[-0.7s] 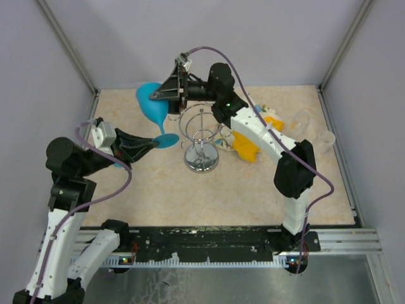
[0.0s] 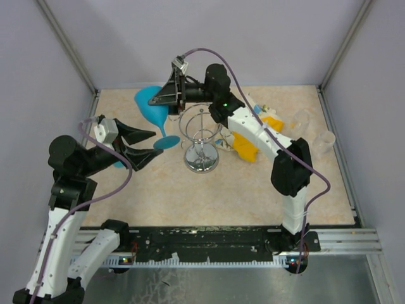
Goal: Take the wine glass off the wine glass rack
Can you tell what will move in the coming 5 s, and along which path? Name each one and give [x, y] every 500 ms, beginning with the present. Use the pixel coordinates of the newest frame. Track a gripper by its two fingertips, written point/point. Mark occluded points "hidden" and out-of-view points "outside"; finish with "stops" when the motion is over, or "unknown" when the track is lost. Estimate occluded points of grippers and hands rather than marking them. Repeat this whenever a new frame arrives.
blue wine glass: [156, 114] [182, 113] [181, 137] [168, 158] [155, 177] [152, 177] [150, 177] [150, 177] [151, 179] stops
robot's left gripper: [155, 133]/[162, 149] [142, 126]/[154, 141] [127, 111]/[144, 117] [116, 110]/[135, 109] [114, 113]/[133, 109] [113, 113]/[133, 110] [112, 114]/[131, 110] [114, 114]/[132, 111] stops
robot's right gripper: [148, 104]/[151, 111] [172, 98]/[182, 96] [184, 154]/[199, 142] [158, 174]/[173, 157] [147, 179]/[161, 164] [137, 177]/[153, 161] [138, 179]/[154, 163] [139, 181]/[156, 164] [141, 186]/[159, 168] [148, 184]/[167, 167] [150, 204]/[171, 183]

